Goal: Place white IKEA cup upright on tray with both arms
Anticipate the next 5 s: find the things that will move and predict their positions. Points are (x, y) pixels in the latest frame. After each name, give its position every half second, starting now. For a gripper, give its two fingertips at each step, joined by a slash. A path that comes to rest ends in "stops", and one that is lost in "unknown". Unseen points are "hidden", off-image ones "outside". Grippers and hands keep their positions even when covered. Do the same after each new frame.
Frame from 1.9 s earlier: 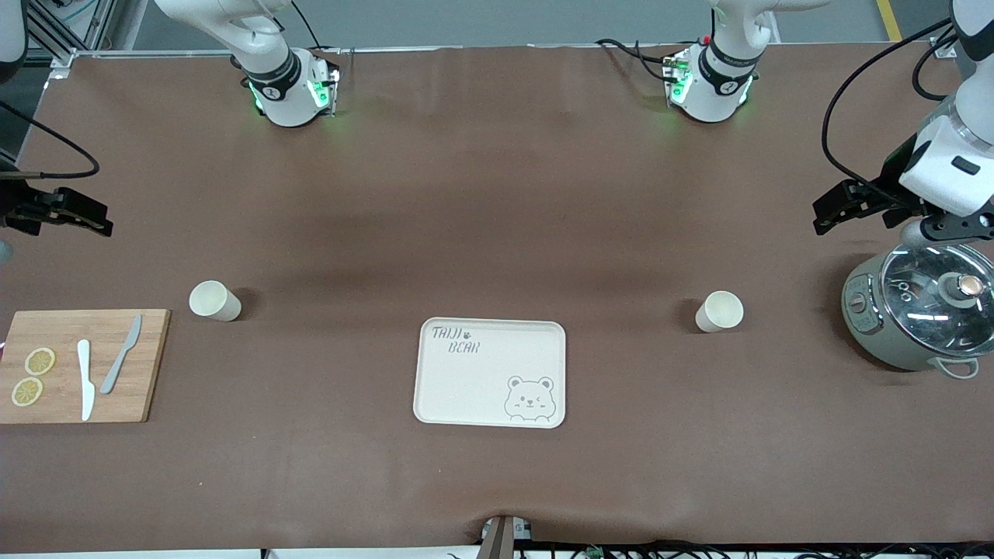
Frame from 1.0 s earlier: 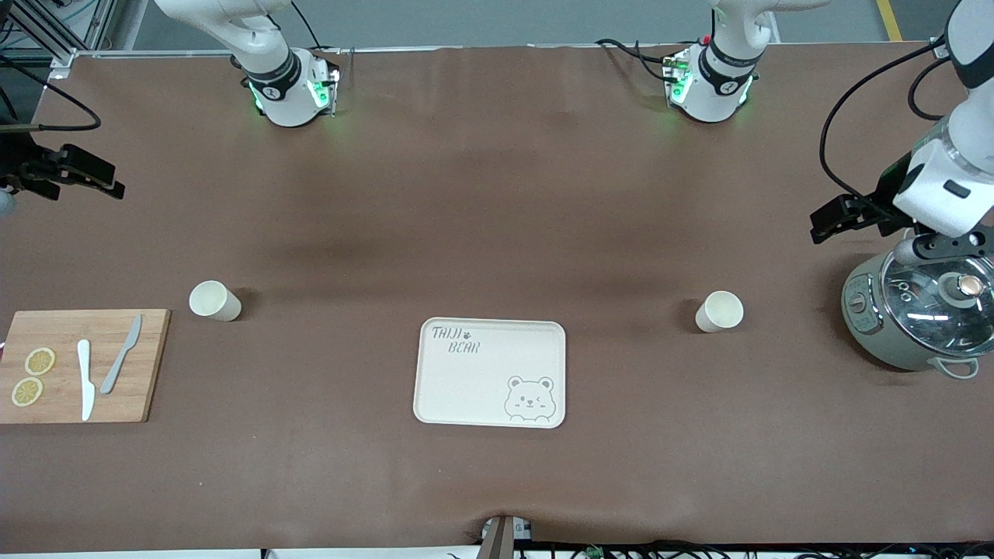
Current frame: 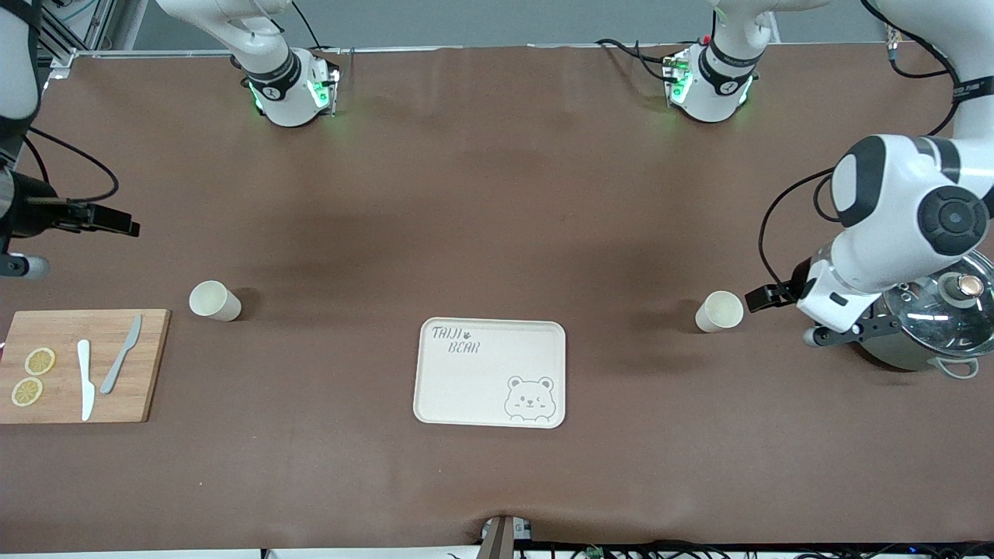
white cup: (719, 312) (719, 312) (719, 312) (719, 312) (721, 321) (719, 333) (703, 340) (677, 343) (638, 350) (598, 359) (570, 357)
robot's left gripper: (752, 307)/(800, 299) (725, 304)/(766, 297) (725, 299)/(754, 294) (726, 309)/(741, 305) (736, 320)/(737, 320) (733, 333)/(734, 333) (724, 341)/(726, 341) (702, 341)/(703, 341) (648, 347)/(650, 346) (608, 355)/(609, 354) (578, 356)/(579, 355)
robot's right gripper: (82, 226)/(135, 230) (95, 243)/(145, 249) (106, 239)/(152, 247) (132, 240)/(174, 248) (145, 242)/(185, 250) (154, 254)/(192, 264) (165, 270)/(201, 280) (170, 281)/(206, 290) (191, 286)/(210, 291) (208, 290)/(214, 291) (213, 292)/(215, 292)

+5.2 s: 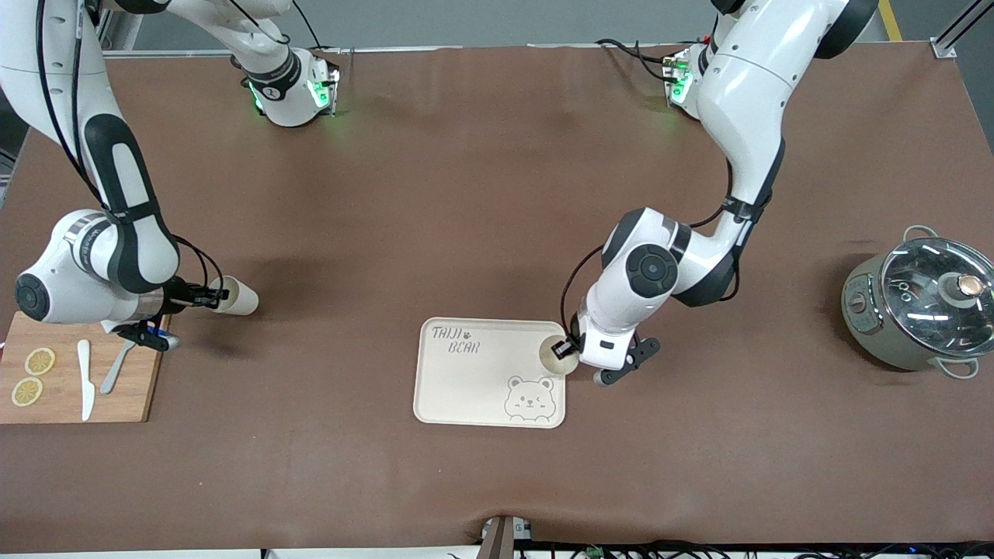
white cup: (234, 297) (271, 298) (308, 299) (368, 305) (435, 324) (450, 343) stops
robot's left gripper: (566, 350)/(567, 349) (552, 343)/(554, 342) (546, 356)/(566, 342) (561, 374)/(596, 349) (638, 371)/(677, 346) (697, 361)/(739, 336) (752, 318)/(805, 298) (797, 269)/(859, 256) (812, 246)/(876, 236) (807, 253)/(871, 245) (804, 267)/(868, 258)
robot's right gripper: (223, 293)/(225, 294) (235, 289)/(237, 290) (276, 290)/(278, 291) (360, 297)/(362, 299) (440, 318)/(442, 320) (447, 335)/(448, 337) (444, 337)/(445, 338) (440, 331)/(447, 344) (439, 328)/(451, 349) (439, 320)/(454, 343) (435, 316)/(452, 342)

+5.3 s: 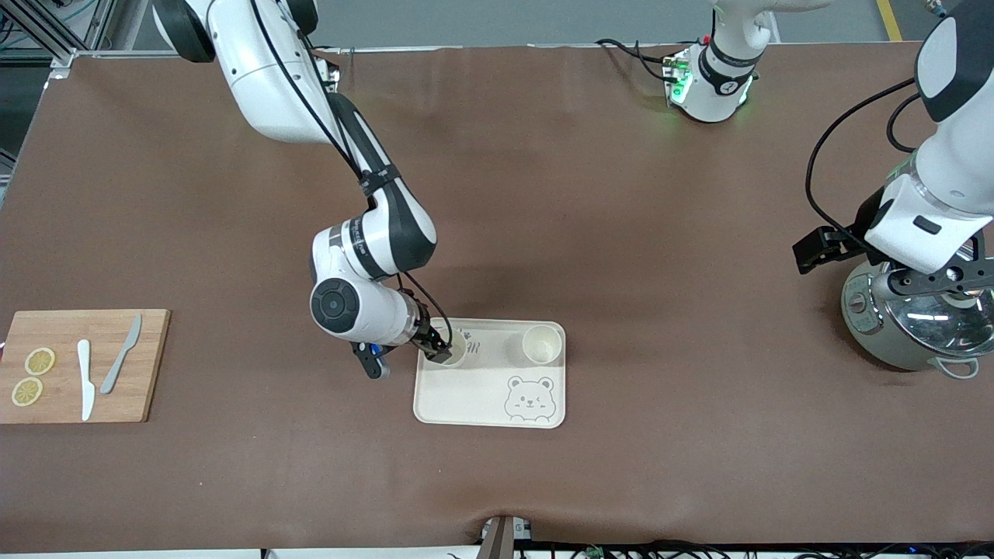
robot's left gripper: (802, 268)/(866, 260) (799, 264)/(864, 257) (796, 246)/(863, 241) (799, 239)/(865, 232) (805, 240)/(871, 235) (823, 243)/(889, 238) (826, 232)/(894, 228) (817, 215)/(885, 212) (807, 212)/(875, 210) stops
robot's right gripper: (425, 310)/(447, 346) (400, 303)/(427, 338) (339, 289)/(375, 312) (273, 278)/(316, 288) (211, 273)/(260, 272) (144, 257)/(196, 249) (75, 237)/(133, 220) (23, 220)/(90, 201) (22, 201)/(95, 186) (21, 221)/(96, 207) (13, 216)/(84, 198)

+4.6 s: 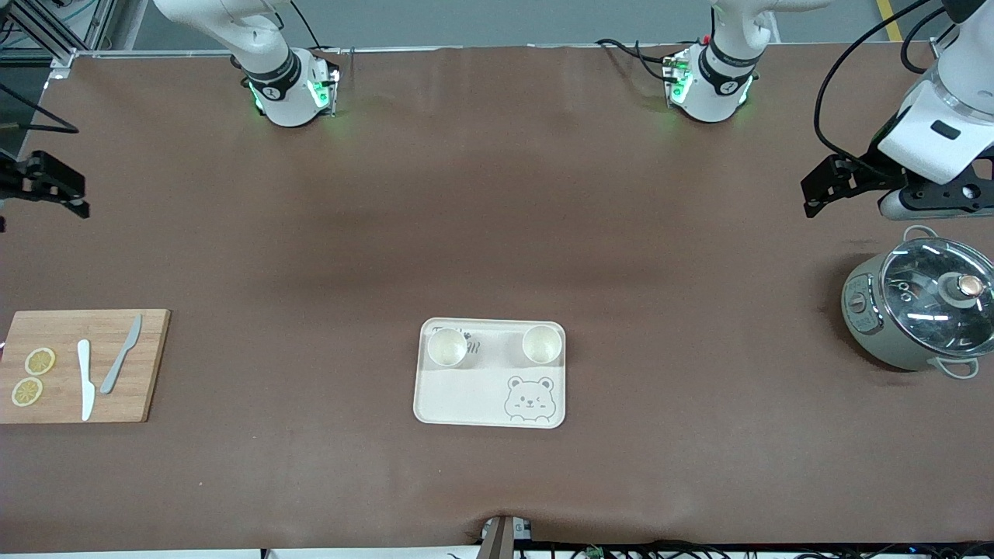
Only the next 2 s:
robot's right gripper: (6, 225)/(85, 212) (12, 217)/(81, 199) (15, 217)/(84, 199) outside/(71, 179) (18, 190)/(84, 172)

